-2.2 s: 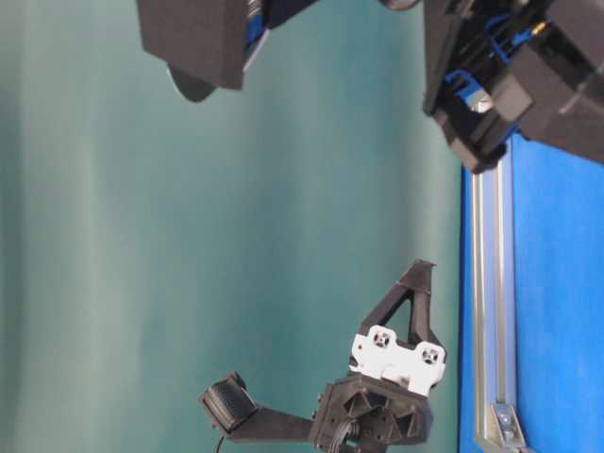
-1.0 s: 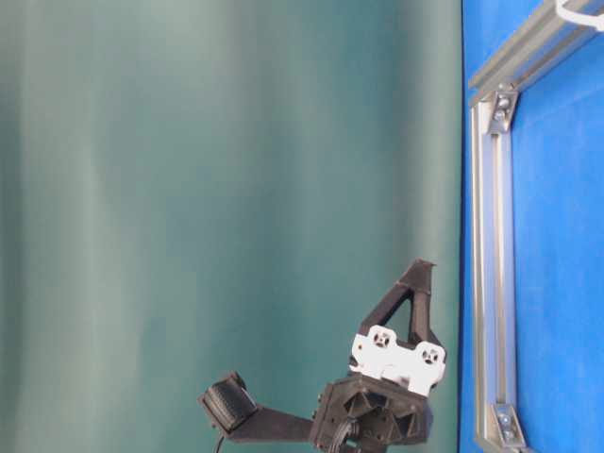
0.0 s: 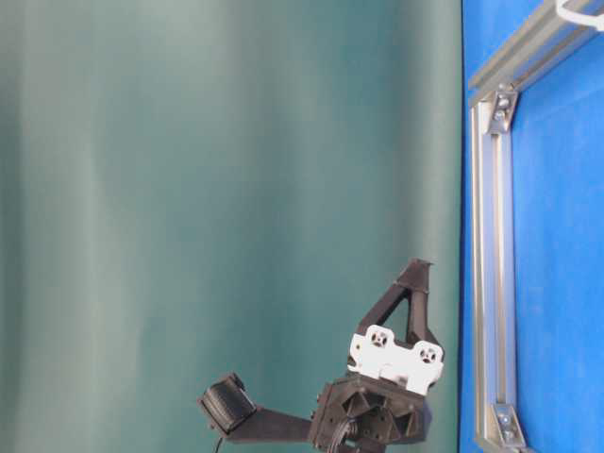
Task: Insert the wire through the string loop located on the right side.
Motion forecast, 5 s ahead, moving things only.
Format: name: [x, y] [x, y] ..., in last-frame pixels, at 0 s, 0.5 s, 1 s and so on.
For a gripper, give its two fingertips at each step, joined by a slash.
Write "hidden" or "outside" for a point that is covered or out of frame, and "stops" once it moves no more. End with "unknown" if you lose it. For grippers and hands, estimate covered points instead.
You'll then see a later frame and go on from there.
left gripper: [424, 260]/[420, 260] [423, 260]/[419, 260] [422, 260]/[418, 260] [422, 260]/[418, 260] [422, 260]/[418, 260] [422, 260]/[418, 260] [433, 258]/[429, 257] [452, 253]/[448, 252] [471, 249]/[466, 247] [517, 257]/[511, 254] [563, 248]/[556, 245]

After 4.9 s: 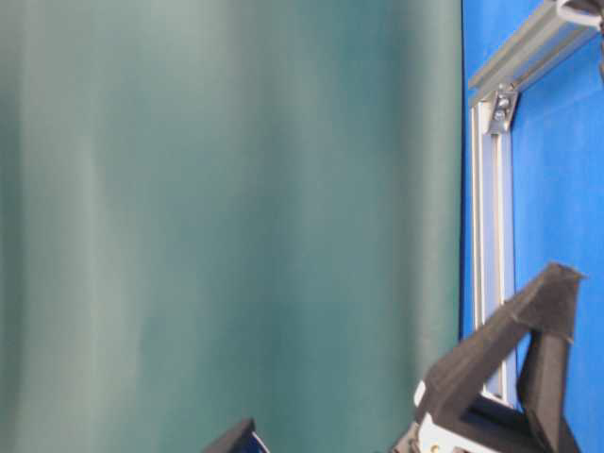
left gripper: [569, 269]/[562, 266] [537, 160]/[530, 157] [512, 73]/[506, 71] [519, 66]/[503, 75] [553, 55]/[515, 85] [600, 69]/[580, 96] [602, 77]/[600, 102] [602, 77]/[602, 91] [602, 77]/[602, 81] stops

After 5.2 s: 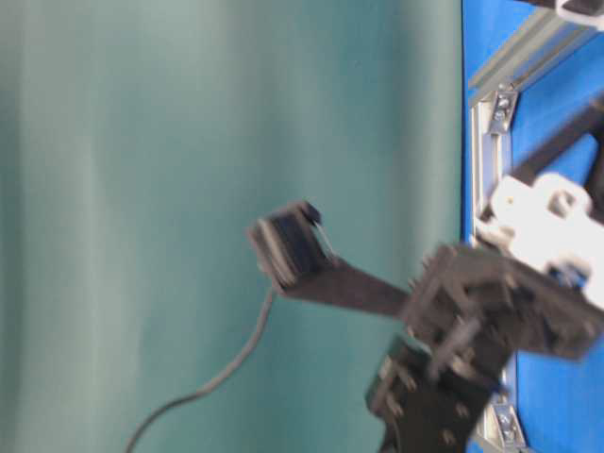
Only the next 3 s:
black wire: hidden [565, 160] [601, 377] [591, 358] hidden hidden hidden
left gripper: [602, 86]/[602, 89] [593, 289]/[585, 287] outside outside outside outside outside

